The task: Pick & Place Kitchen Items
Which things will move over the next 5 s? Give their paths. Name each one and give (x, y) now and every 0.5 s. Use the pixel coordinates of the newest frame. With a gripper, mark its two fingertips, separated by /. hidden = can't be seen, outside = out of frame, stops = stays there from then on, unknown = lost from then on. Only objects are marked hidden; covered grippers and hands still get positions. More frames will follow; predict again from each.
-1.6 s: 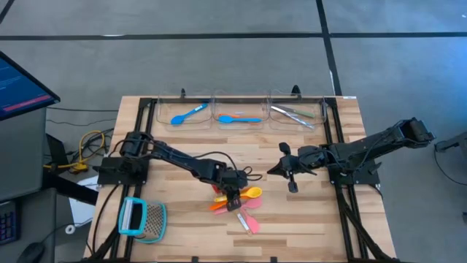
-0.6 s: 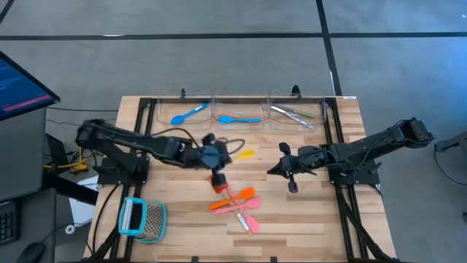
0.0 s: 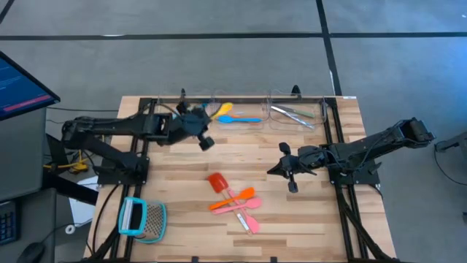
yellow spoon: (212, 118) (202, 113) (192, 107) (185, 105) (183, 108) (183, 110) (185, 112) stops
robot's left gripper: (211, 118)/(211, 118) (194, 101)/(194, 101) (187, 104)/(187, 104) (185, 102)/(186, 102) (184, 106)/(184, 106) (184, 110)/(184, 110) (186, 112)/(186, 113) (187, 114)/(188, 114) (187, 111)/(189, 114) (188, 104)/(191, 107) (199, 110)/(202, 113)

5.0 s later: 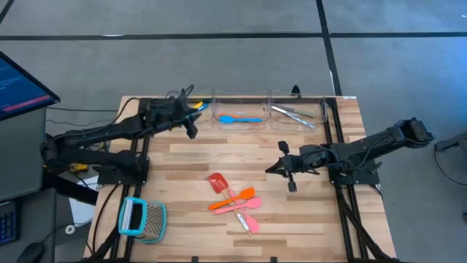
robot's left gripper: (199, 110)/(202, 113) (212, 146)/(213, 150) (230, 176)/(230, 176) (239, 193)/(239, 193) (228, 198)/(228, 198) (236, 199)/(236, 199) (233, 207)/(233, 207) (224, 205)/(224, 205) (222, 200)/(224, 206) stops
robot's right gripper: (265, 172)/(265, 172) (265, 171)/(265, 171) (265, 171)/(265, 171) (267, 169)/(267, 169) (271, 165)/(271, 165) (271, 165)/(271, 165) (272, 167)/(272, 167) stops

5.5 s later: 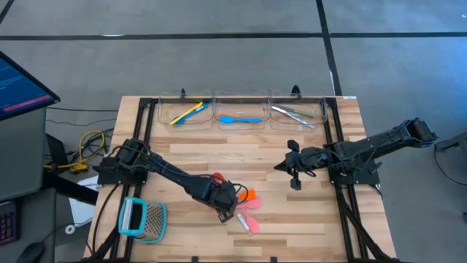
orange spatula: (235, 199) (231, 196) (228, 192) (228, 161) (229, 123) (232, 93) (236, 97) (241, 102) (239, 104) (239, 108) (240, 111)
robot's left gripper: (223, 200)/(225, 205) (223, 204)/(224, 205) (220, 199)/(220, 200) (219, 178)/(219, 178) (220, 129)/(220, 129) (231, 96)/(232, 96) (239, 100)/(239, 100) (236, 105)/(236, 105) (234, 109)/(234, 109) (234, 115)/(234, 115) (234, 113)/(235, 116)

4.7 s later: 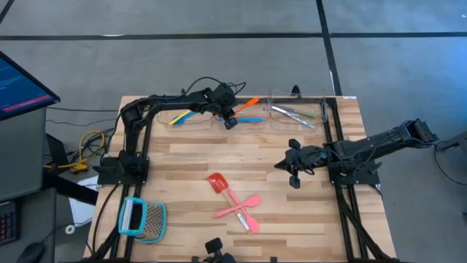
robot's left gripper: (234, 114)/(234, 115) (235, 112)/(237, 116) (241, 105)/(241, 105) (228, 149)/(228, 149) (209, 192)/(209, 192) stops
robot's right gripper: (274, 166)/(274, 166) (275, 166)/(275, 166) (274, 165)/(274, 165) (274, 170)/(274, 170) (273, 171)/(273, 171) (272, 171)/(272, 171) (272, 170)/(272, 170) (262, 183)/(262, 183) (245, 195)/(245, 195) (243, 204)/(243, 204) (242, 203)/(242, 203)

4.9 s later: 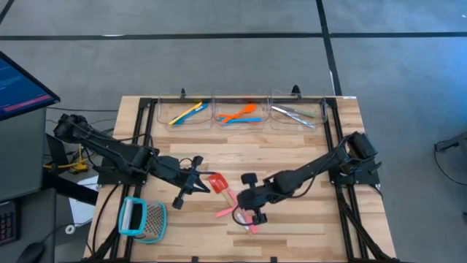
pink spoon: (241, 206) (241, 206) (241, 206) (241, 206) (241, 206) (241, 206) (241, 207) (240, 206) (240, 206) (243, 203) (246, 192)
robot's right gripper: (242, 203)/(242, 203) (242, 203)/(242, 203) (242, 203)/(242, 203) (240, 201)/(240, 201) (240, 202)/(240, 202) (240, 200)/(240, 200) (244, 208)/(242, 201) (245, 204)/(243, 199) (245, 204)/(244, 199) (244, 201)/(244, 201) (252, 188)/(252, 188)

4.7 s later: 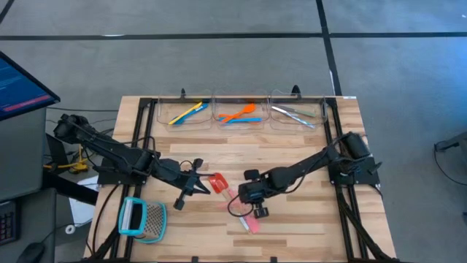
pink spoon: (244, 202) (248, 186) (251, 170) (252, 157) (250, 144) (248, 126) (249, 116) (249, 99) (244, 102) (243, 109) (243, 113)
robot's left gripper: (210, 194)/(210, 194) (210, 194)/(210, 194) (210, 194)/(210, 194) (210, 194)/(210, 194) (215, 180)/(215, 180) (217, 168)/(217, 168) (217, 167)/(217, 167) (217, 163)/(217, 163) stops
robot's right gripper: (248, 199)/(248, 199) (257, 179)/(257, 179) (259, 174)/(259, 174) (258, 156)/(258, 156) (257, 143)/(257, 143) (254, 125)/(254, 125) (249, 116)/(249, 116) (251, 98)/(251, 98) (247, 103)/(247, 103) (249, 110)/(249, 110) (250, 112)/(250, 110)

